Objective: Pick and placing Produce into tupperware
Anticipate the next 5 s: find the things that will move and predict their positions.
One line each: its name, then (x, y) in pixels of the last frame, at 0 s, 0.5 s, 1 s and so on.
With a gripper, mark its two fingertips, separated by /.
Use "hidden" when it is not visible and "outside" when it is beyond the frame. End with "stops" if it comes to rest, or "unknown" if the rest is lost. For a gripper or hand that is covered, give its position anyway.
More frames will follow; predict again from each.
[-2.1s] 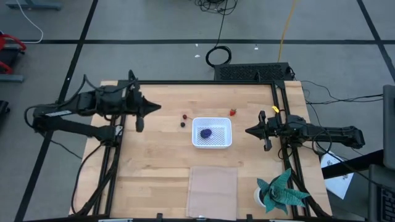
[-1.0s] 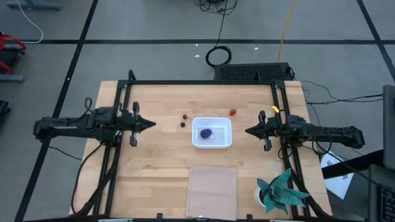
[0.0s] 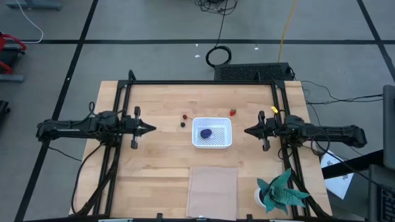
robot's right gripper: (245, 131)/(245, 131) (242, 120)/(242, 120) (240, 113)/(240, 113) (235, 107)/(235, 107) (230, 99)/(230, 99) (232, 97)/(232, 97) (235, 102)/(235, 102) (237, 98)/(237, 98) (237, 103)/(237, 103) (235, 104)/(235, 104) (233, 104)/(233, 102)

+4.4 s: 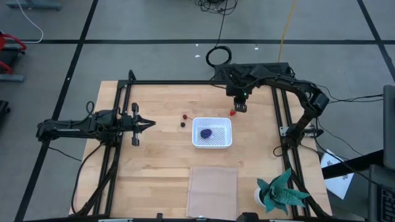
robot's right gripper: (235, 104)/(235, 104) (233, 104)/(233, 102) (233, 104)/(233, 97) (234, 110)/(233, 101) (232, 112)/(232, 103) (232, 115)/(232, 106) (231, 116)/(231, 107) (232, 115)/(232, 110) (234, 116)/(234, 111) (231, 113)/(231, 109) (229, 110)/(229, 105)

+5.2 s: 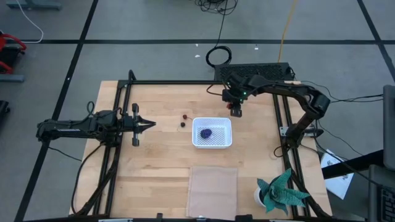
robot's right gripper: (229, 108)/(229, 104) (230, 101)/(231, 96) (232, 100)/(232, 95) (233, 102)/(233, 97) (233, 102)/(233, 97) (234, 103)/(234, 98) (234, 104)/(235, 99) (234, 106)/(235, 101) (234, 108)/(234, 103) (236, 104)/(238, 100) (237, 101)/(239, 97)

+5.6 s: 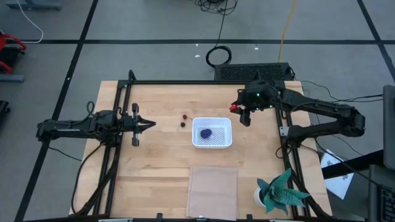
red strawberry: (234, 107) (228, 112) (222, 117) (218, 121) hidden hidden hidden hidden hidden hidden hidden
robot's right gripper: (232, 110)/(233, 105) (218, 112)/(218, 107) (217, 116)/(217, 111) (217, 126)/(216, 121) (217, 132)/(215, 127) (216, 132)/(213, 128) (216, 134)/(213, 130) (215, 136)/(213, 132) stops

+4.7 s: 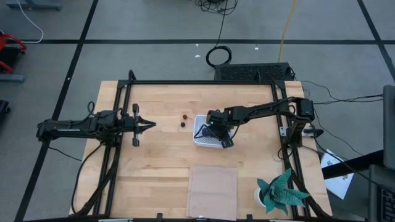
robot's right gripper: (217, 138)/(215, 133) (217, 137)/(215, 132) (217, 135)/(216, 130) (217, 136)/(215, 132) (217, 137)/(215, 131) (217, 137)/(214, 129) (217, 136)/(214, 127) (210, 129)/(209, 123) (204, 111)/(204, 111) stops

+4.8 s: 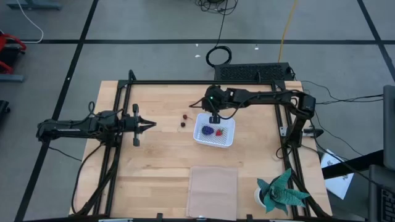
robot's right gripper: (206, 107)/(206, 107) (204, 113)/(204, 113) (204, 115)/(204, 115) (204, 110)/(204, 110) (208, 107)/(208, 107) (215, 117)/(215, 117) (231, 117)/(231, 117) (241, 115)/(241, 115) (242, 119)/(242, 119) (242, 121)/(242, 121) (242, 122)/(242, 122)

